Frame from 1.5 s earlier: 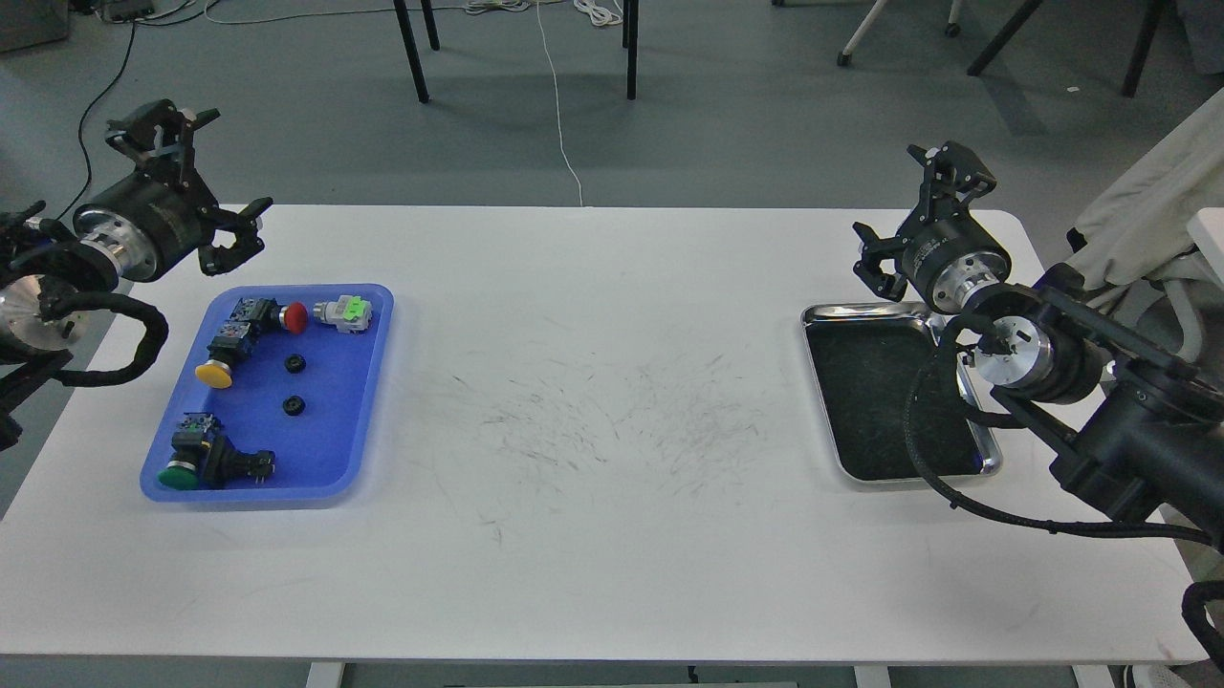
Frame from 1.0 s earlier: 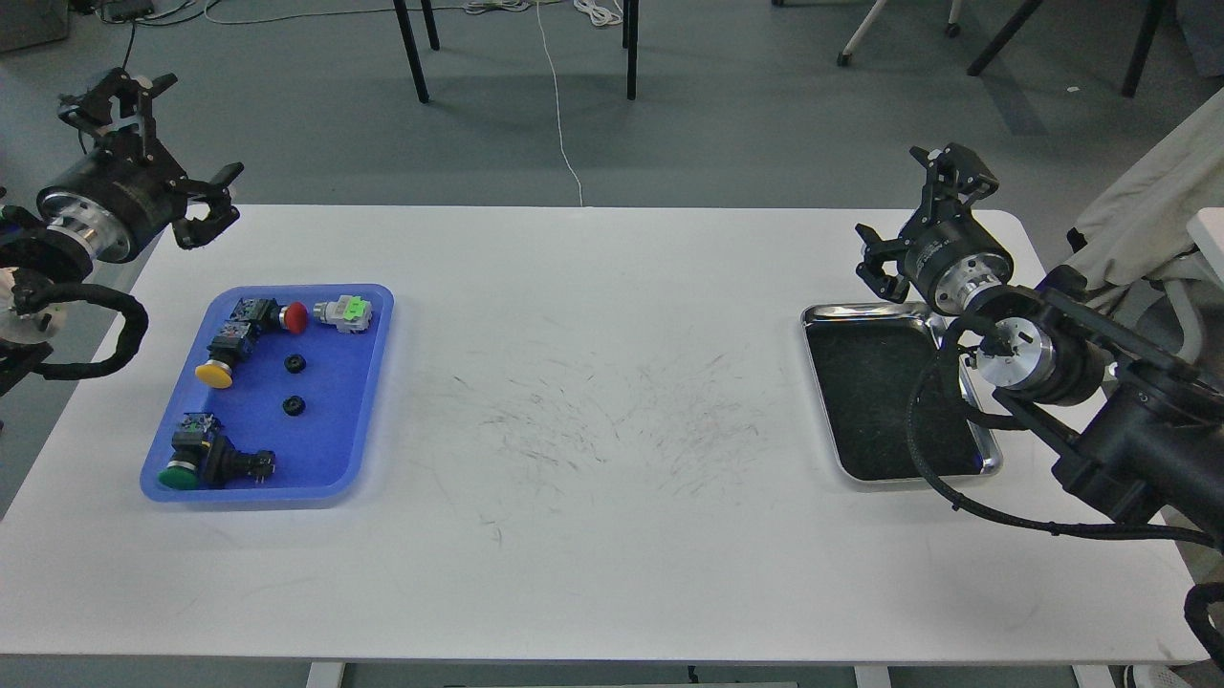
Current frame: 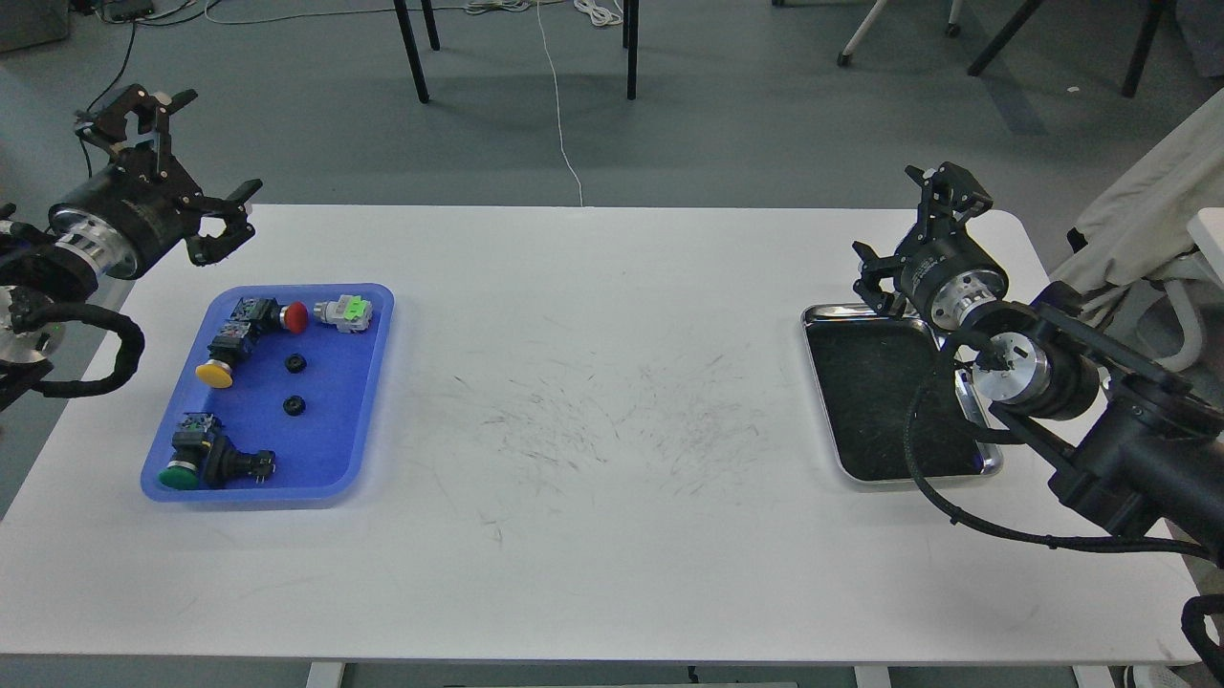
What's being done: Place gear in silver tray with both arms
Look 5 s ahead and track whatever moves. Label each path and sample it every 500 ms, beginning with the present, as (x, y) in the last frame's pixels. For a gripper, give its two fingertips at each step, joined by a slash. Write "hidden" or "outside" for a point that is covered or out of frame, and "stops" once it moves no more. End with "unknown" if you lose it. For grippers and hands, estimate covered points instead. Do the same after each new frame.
robot's left gripper: (192, 100)/(255, 179) (180, 122)/(239, 198) (189, 121)/(243, 198) (186, 144)/(239, 219) (178, 127)/(226, 203) (193, 143)/(217, 224) (208, 128)/(182, 199) (246, 147)/(196, 199) (278, 157)/(210, 178) (319, 212)/(244, 187) (321, 292)/(256, 258)
robot's right gripper: (916, 172)/(865, 240) (919, 169)/(868, 237) (923, 161)/(872, 230) (946, 135)/(892, 206) (962, 130)/(908, 203) (958, 136)/(905, 208) stops

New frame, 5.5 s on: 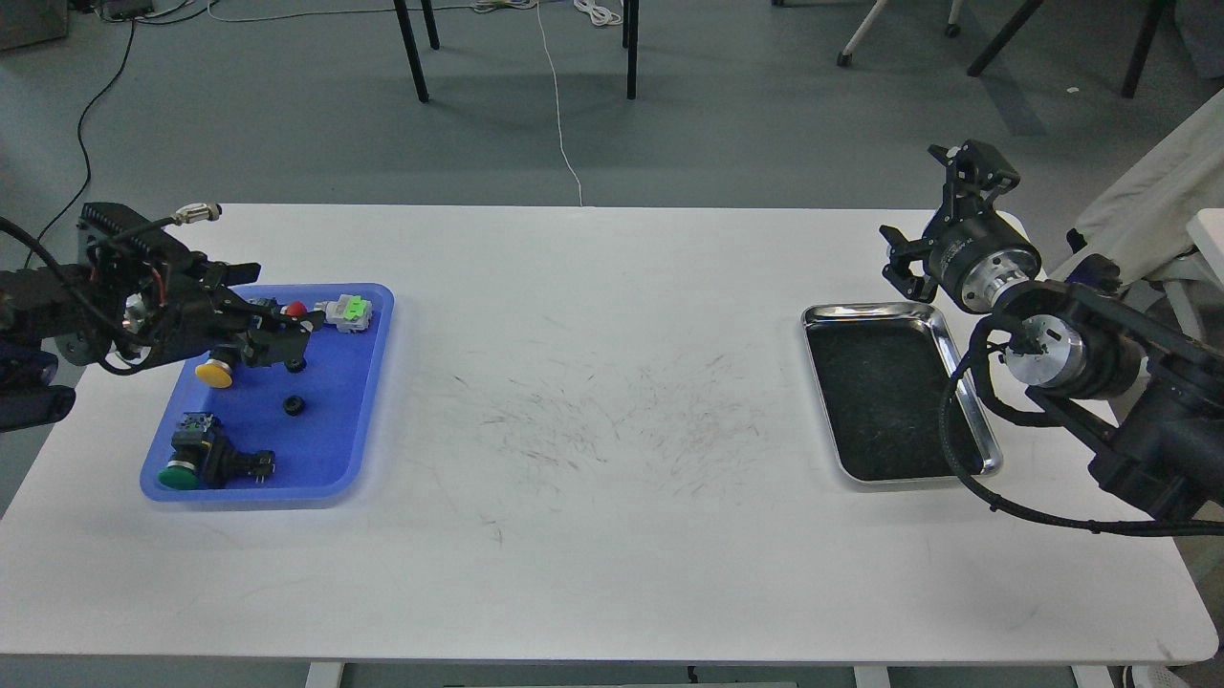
robot's left gripper: (325, 318)/(266, 277) (337, 334)/(287, 303) (324, 344)/(282, 318) (326, 360)/(281, 336) (312, 353)/(265, 332) (321, 342)/(262, 321) (328, 343)/(271, 328) (310, 352)/(257, 338) (326, 348)/(262, 342) (283, 295)/(218, 303) (227, 210)/(181, 250)

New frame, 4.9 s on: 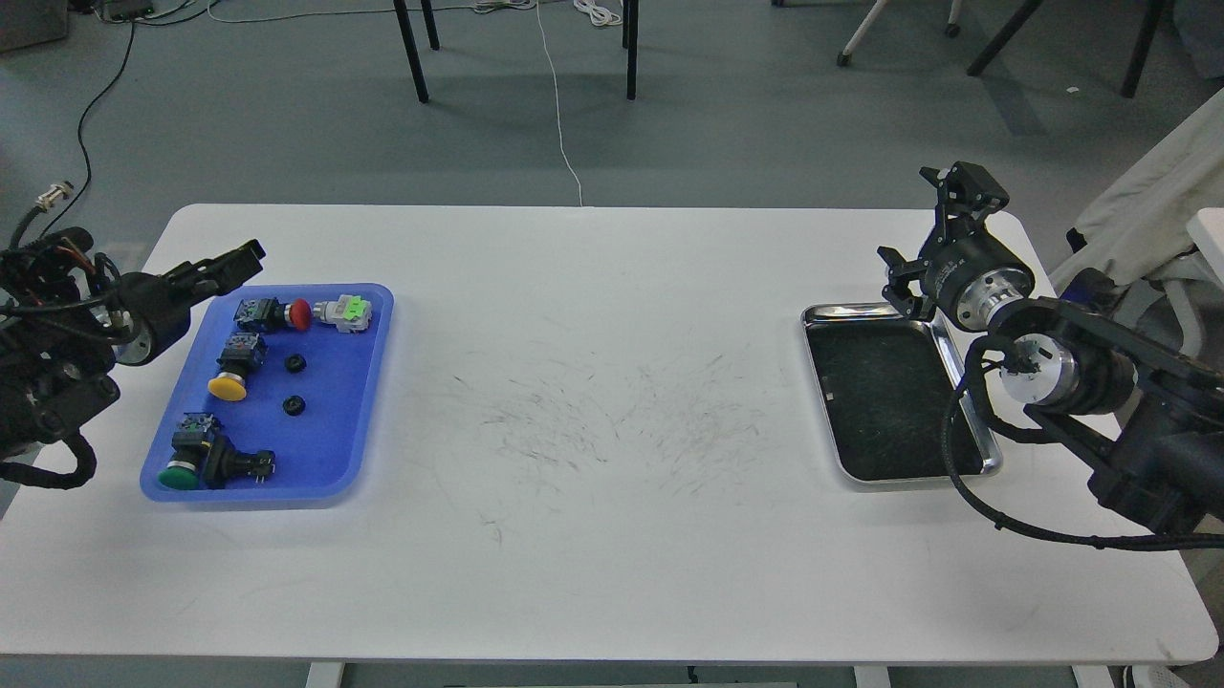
robot's left gripper: (247, 232)/(191, 260) (166, 125)/(157, 190) (108, 56)/(118, 132) (256, 146)/(191, 153) (308, 193)/(239, 169) (305, 252)/(242, 226) (308, 327)/(259, 299) (323, 347)/(283, 323) (317, 355)/(278, 333) (318, 365)/(278, 344) (325, 364)/(291, 347)

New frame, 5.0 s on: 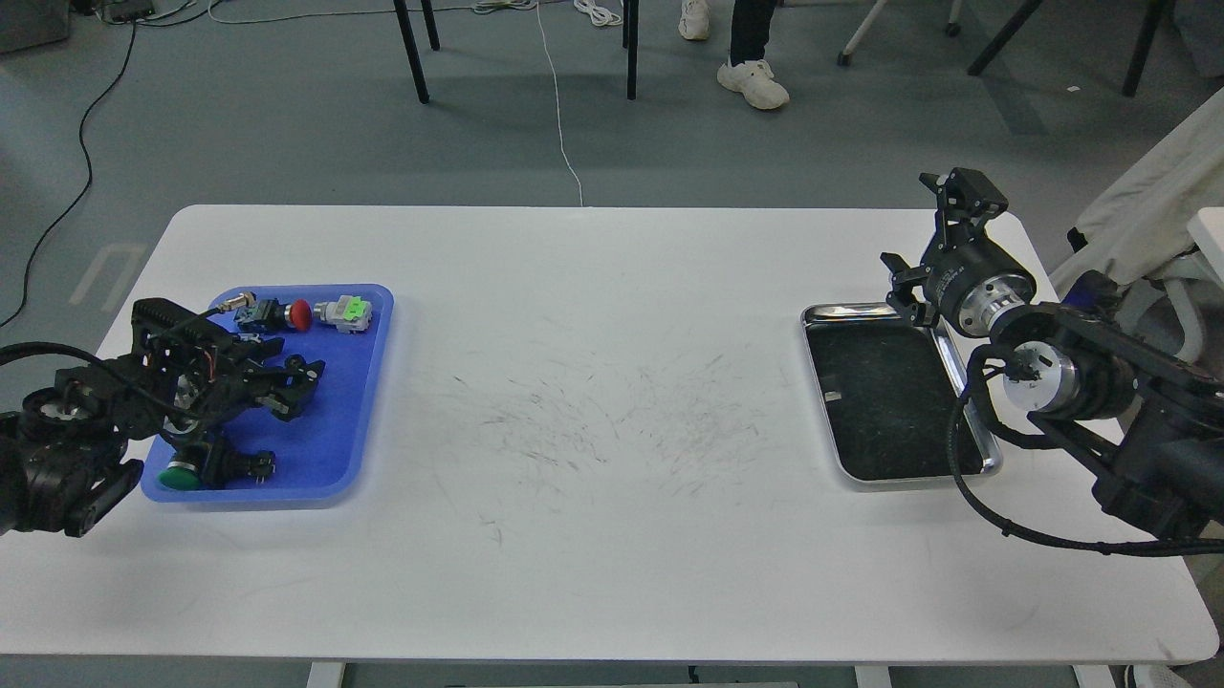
small black gear: (294, 363) (294, 363) (294, 363) (298, 362) (301, 346) (338, 277) (375, 208) (493, 130) (668, 243) (706, 334) (676, 362)
robot's left gripper: (324, 365)/(290, 347) (317, 370)/(287, 354) (312, 374)/(291, 363) (307, 373)/(295, 366) (298, 363)/(291, 359) (291, 337)/(284, 335) (367, 213)/(361, 213) (480, 99)/(476, 100) (684, 246)/(680, 245) (715, 336)/(712, 335) (676, 360)/(672, 358)
robot's right gripper: (930, 179)/(892, 251) (930, 181)/(893, 253) (929, 181)/(893, 253) (929, 181)/(893, 253) (925, 189)/(891, 261) (925, 190)/(891, 262) (925, 190)/(892, 262) (924, 197)/(891, 268) (929, 181)/(895, 253) (991, 86)/(948, 167) (996, 72)/(952, 155)

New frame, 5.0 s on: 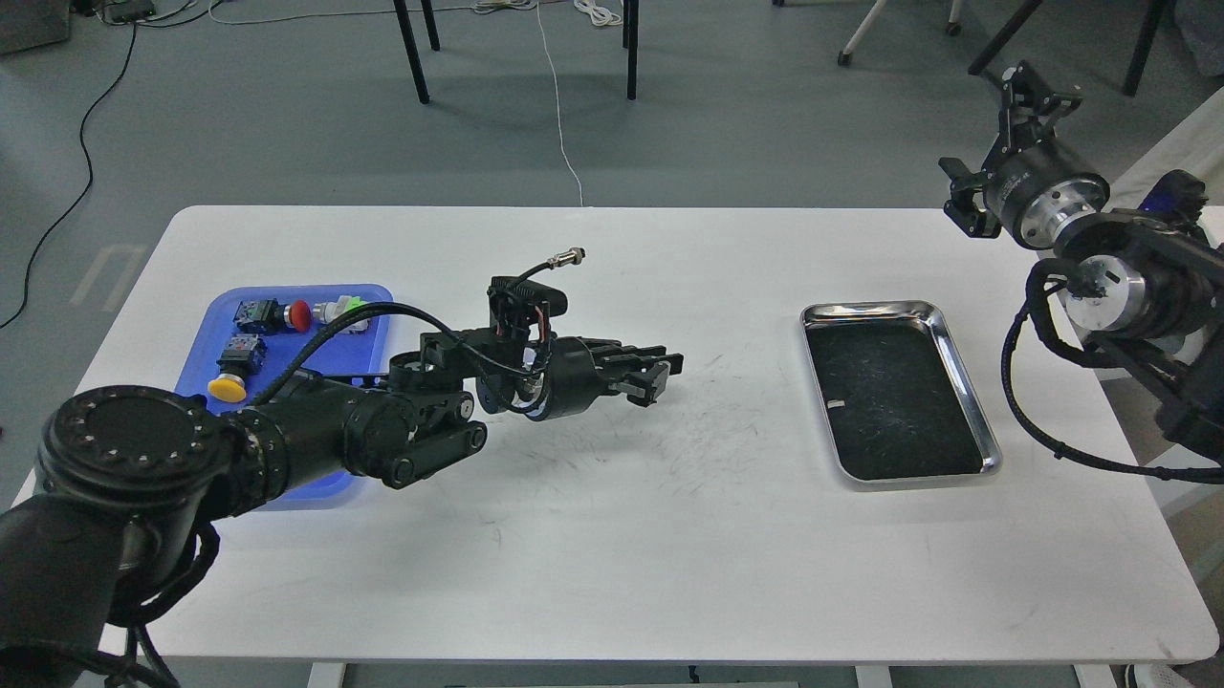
small black gear: (675, 363) (688, 407) (684, 407) stops
robot's left gripper: (676, 360)/(673, 359) (689, 406)/(685, 405) (695, 411)/(685, 408) (703, 413)/(682, 406) (713, 345)/(682, 342) (670, 159)/(635, 185) (425, 35)/(426, 93) (314, 55)/(335, 117) (233, 7)/(266, 82) (237, 40)/(270, 115) (232, 37)/(264, 112)
robot's right gripper: (995, 73)/(952, 155) (985, 67)/(945, 151) (983, 84)/(947, 166) (982, 86)/(947, 168) (982, 86)/(946, 168) (982, 87)/(952, 171) (944, 86)/(940, 164) (837, 121)/(882, 168) (704, 235)/(766, 226) (672, 350)/(719, 307) (647, 409)/(677, 367)

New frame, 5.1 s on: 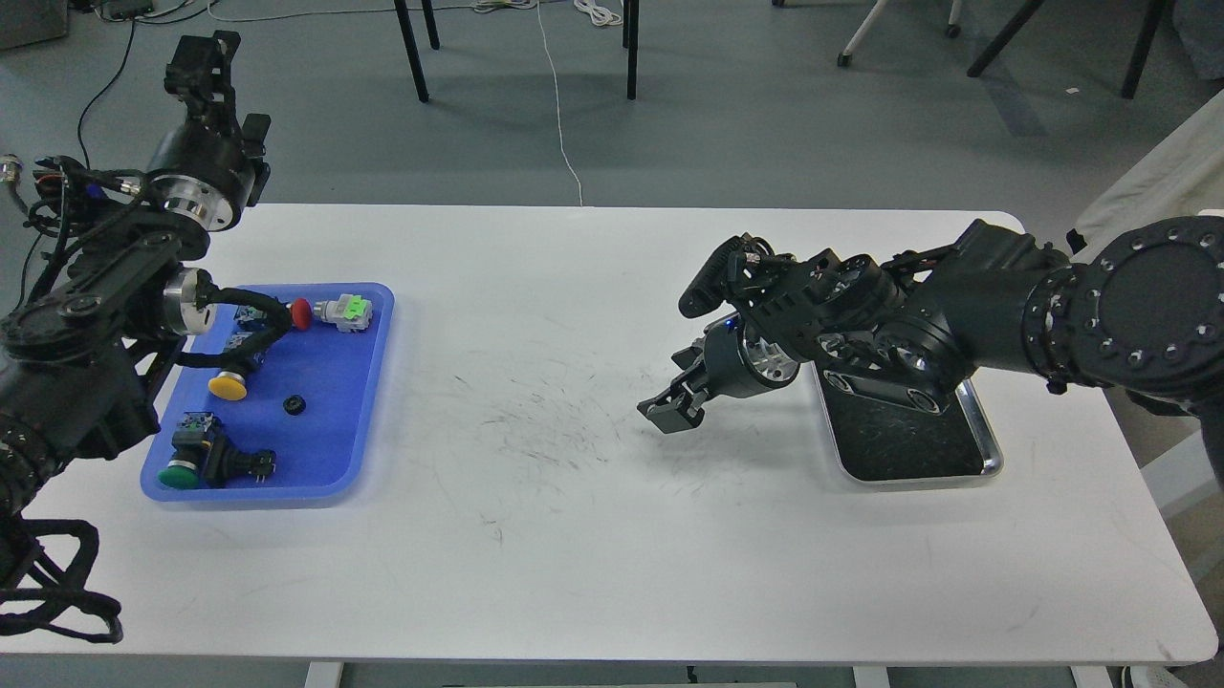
small black gear: (679, 401) (679, 401) (679, 401) (680, 400) (685, 391) (687, 377) (719, 332) (868, 381) (866, 449) stops
robot's left gripper: (231, 37)/(263, 112) (219, 36)/(255, 112) (208, 36)/(246, 112) (191, 33)/(230, 110) (185, 31)/(224, 108) (184, 31)/(223, 108) (195, 40)/(233, 116) (211, 46)/(248, 120) (213, 52)/(248, 126) (209, 54)/(245, 128) (202, 62)/(236, 137)
robot's right gripper: (651, 412)/(680, 370) (674, 422)/(704, 383) (679, 418)/(699, 393) (687, 410)/(701, 393) (696, 401)/(698, 398) (696, 389)/(697, 389) (734, 328)/(734, 327) (871, 388)/(872, 387) (892, 440)/(894, 439) (882, 444)/(909, 423) (857, 375)/(895, 354)

